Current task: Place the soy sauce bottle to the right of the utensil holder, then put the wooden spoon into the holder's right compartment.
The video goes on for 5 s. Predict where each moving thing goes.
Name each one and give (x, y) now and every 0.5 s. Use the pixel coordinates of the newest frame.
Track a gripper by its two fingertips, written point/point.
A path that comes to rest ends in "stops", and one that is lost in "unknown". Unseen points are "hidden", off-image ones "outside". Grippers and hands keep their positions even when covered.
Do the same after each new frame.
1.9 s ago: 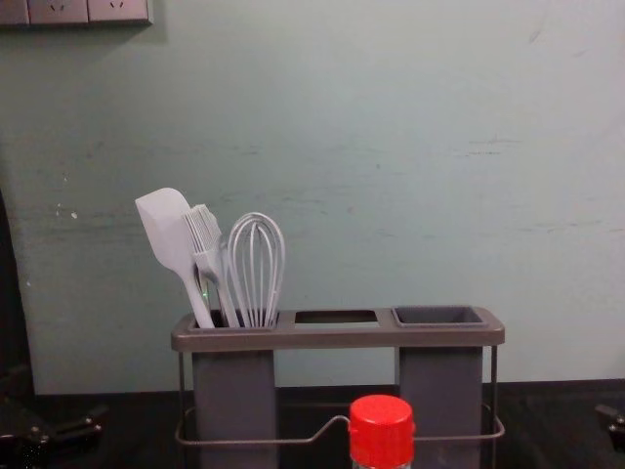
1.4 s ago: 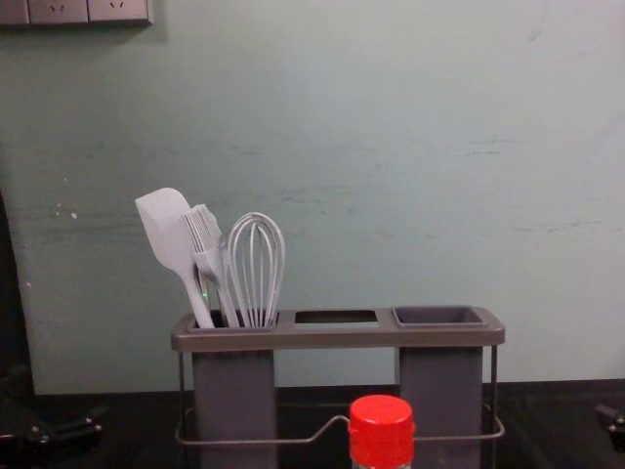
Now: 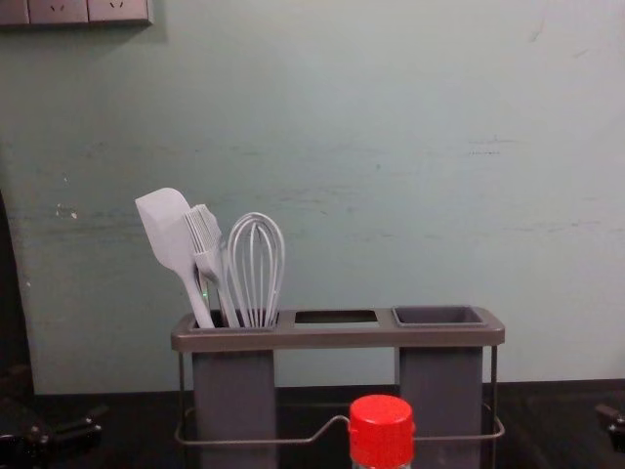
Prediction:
soy sauce bottle with red cap: (381, 449) (381, 449) (381, 449) (381, 449) (381, 449) (381, 449) (381, 449) (381, 449) (396, 445) (432, 432) (603, 410)
right gripper: (599, 410)/(623, 371) (566, 425)/(594, 376) (534, 440)/(564, 380) (502, 454)/(533, 385) (406, 467)/(442, 397) (372, 467)/(412, 399) (337, 467)/(382, 401) (335, 462)/(369, 413) (355, 442)/(379, 408) (397, 404)/(420, 373) (586, 352)/(605, 328)

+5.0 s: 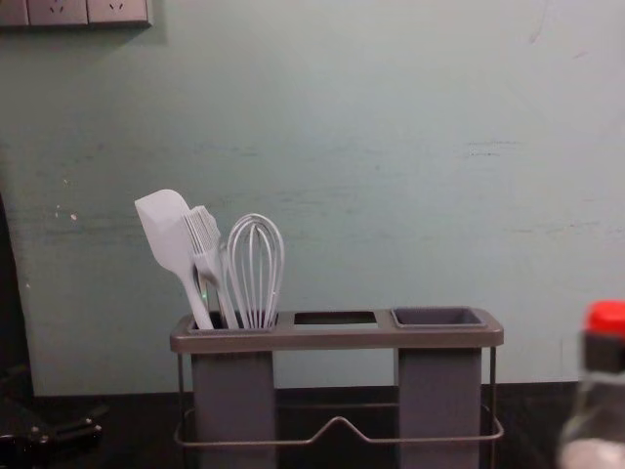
soy sauce bottle with red cap: (603, 410) (622, 410) (591, 391) (579, 392) (566, 394) (557, 395) stops
right gripper: (586, 352)/(605, 328) outside (567, 324)/(586, 310) (555, 326)/(574, 311) (543, 328)/(562, 313) (532, 330)/(555, 314) (525, 336)/(564, 309) (522, 338)/(571, 305) (542, 327)/(589, 293) (569, 314)/(615, 278) outside

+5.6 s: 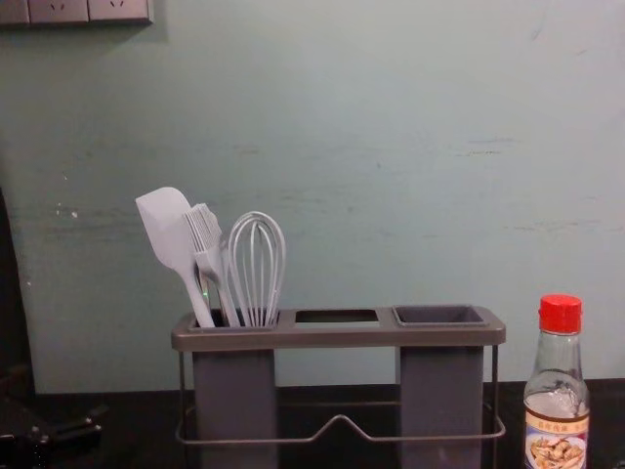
wooden spoon: hidden hidden hidden hidden hidden hidden hidden hidden hidden (523, 322) (488, 236)
right gripper: outside outside outside outside outside outside outside outside outside (413, 266)/(446, 241) (385, 152)/(427, 134)

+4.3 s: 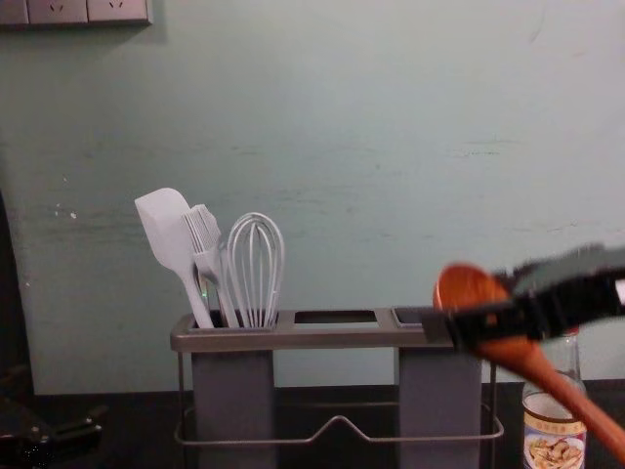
wooden spoon: (535, 365) (504, 258) (464, 204) (429, 161) (413, 167) (413, 195) (412, 224) (412, 250) (414, 271) (415, 292) (416, 309)
right gripper: (426, 327)/(455, 298) (393, 173)/(432, 154) (374, 120)/(421, 104) (356, 80)/(409, 65) (345, 91)/(398, 75) (345, 119)/(396, 102) (344, 147)/(394, 130) (343, 173)/(393, 156) (345, 196)/(397, 178) (348, 218)/(401, 199) (350, 235)/(405, 217)

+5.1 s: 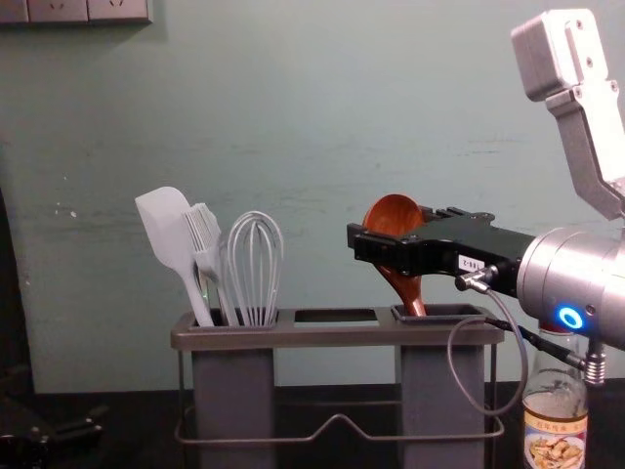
wooden spoon: (416, 309) (410, 320) stops
right gripper: (351, 235)/(405, 217) (346, 237)/(419, 214) (345, 237)/(418, 214) (358, 209)/(433, 184) (397, 203)/(472, 177) (467, 287)/(539, 252) (514, 408)/(588, 399) (550, 445)/(611, 440) (586, 424)/(623, 393) (593, 420)/(623, 383) (593, 421)/(623, 383)

